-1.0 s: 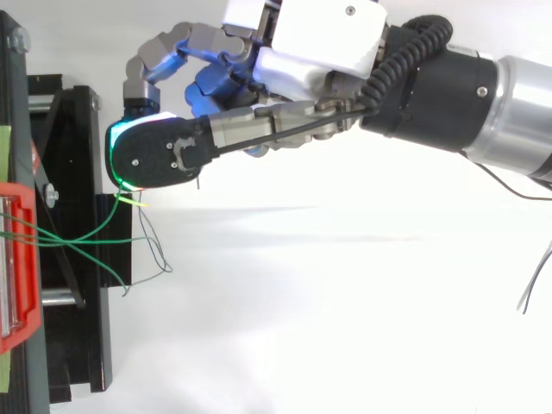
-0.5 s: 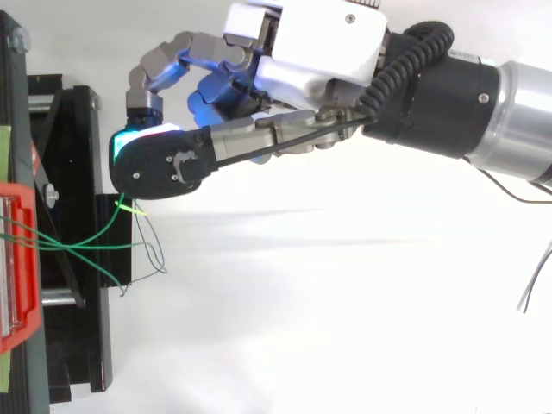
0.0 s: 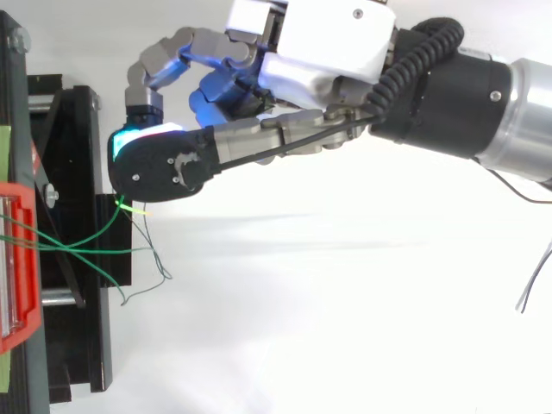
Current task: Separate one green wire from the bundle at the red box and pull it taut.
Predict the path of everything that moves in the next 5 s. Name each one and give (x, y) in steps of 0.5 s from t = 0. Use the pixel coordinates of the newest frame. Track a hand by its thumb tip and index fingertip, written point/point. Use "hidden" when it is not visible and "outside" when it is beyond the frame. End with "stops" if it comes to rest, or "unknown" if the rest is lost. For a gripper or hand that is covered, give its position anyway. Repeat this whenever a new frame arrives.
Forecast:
green wire: (97, 236) (102, 250) (107, 263) (109, 265) (109, 265) (109, 264) (110, 263) (110, 265) stops
five-fingered robot hand: (117, 176)/(135, 188) (138, 204)/(158, 214) (160, 232)/(181, 240) (167, 242)/(186, 247) (170, 249)/(187, 249) (174, 255)/(190, 251) (178, 260)/(193, 252) (180, 262)/(189, 252) (182, 264)/(183, 251) stops

